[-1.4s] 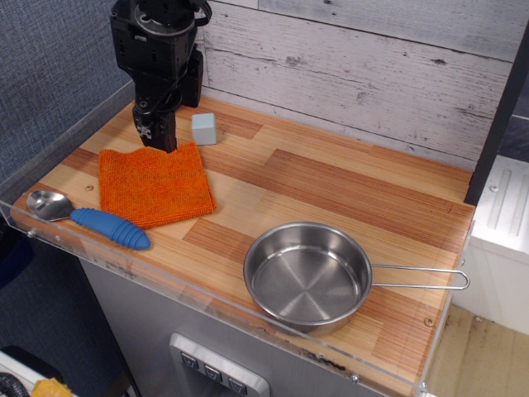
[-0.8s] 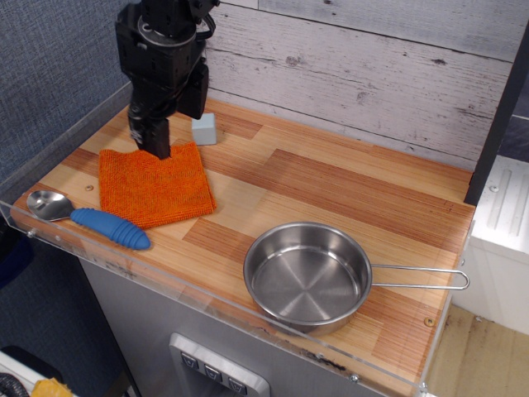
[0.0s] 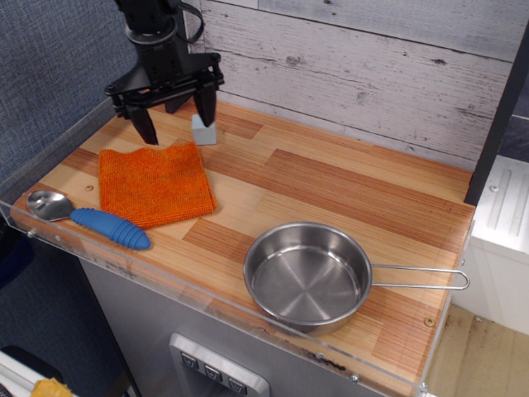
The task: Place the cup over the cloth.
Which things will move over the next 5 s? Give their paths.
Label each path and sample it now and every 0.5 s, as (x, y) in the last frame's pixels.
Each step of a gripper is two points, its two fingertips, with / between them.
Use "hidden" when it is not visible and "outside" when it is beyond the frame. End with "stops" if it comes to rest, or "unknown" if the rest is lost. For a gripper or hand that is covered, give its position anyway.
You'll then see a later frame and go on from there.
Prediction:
small gray cube: (204, 129) (204, 129) (204, 129) (205, 129) (207, 129) (209, 130) (214, 102) (204, 69) (173, 99) (144, 129) (131, 160)
black robot gripper: (153, 143)/(208, 125) (162, 138)/(216, 124) (171, 133)/(223, 123) (179, 129)/(229, 122) (186, 129)/(226, 123) (192, 130)/(224, 124) (197, 103)/(229, 97) (186, 71)/(221, 64) (153, 101)/(191, 94) (123, 131)/(161, 124) (110, 160)/(147, 153)

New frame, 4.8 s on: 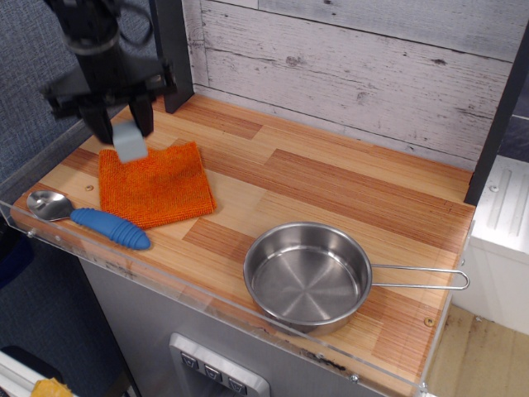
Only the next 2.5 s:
small gray cube: (130, 142) (135, 183) (140, 187) stops
black robot gripper: (108, 143)/(146, 136) (114, 184)/(151, 177) (121, 197)/(162, 189) (117, 202)/(172, 191) (116, 187)/(176, 175) (118, 158)/(180, 144)

